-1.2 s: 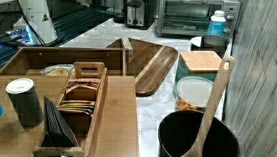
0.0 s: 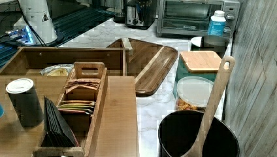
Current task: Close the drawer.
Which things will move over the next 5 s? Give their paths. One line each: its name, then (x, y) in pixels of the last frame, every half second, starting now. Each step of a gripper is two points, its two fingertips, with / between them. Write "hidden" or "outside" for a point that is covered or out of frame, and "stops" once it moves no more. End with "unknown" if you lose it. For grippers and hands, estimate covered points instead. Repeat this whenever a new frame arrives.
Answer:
wooden drawer: (68, 67) (68, 67) (68, 67) (68, 67) (68, 67) (66, 69) (64, 73) (62, 77) (58, 85) hidden hidden
robot gripper: (142, 23)/(142, 21) (136, 30)/(135, 28) (129, 36)/(128, 35) (115, 43)/(114, 41) (95, 49)/(95, 47) (85, 54)/(86, 52) (82, 58)/(83, 56) (79, 62)/(80, 60) (76, 68)/(78, 67) (77, 73)/(79, 72) (79, 76)/(81, 74)

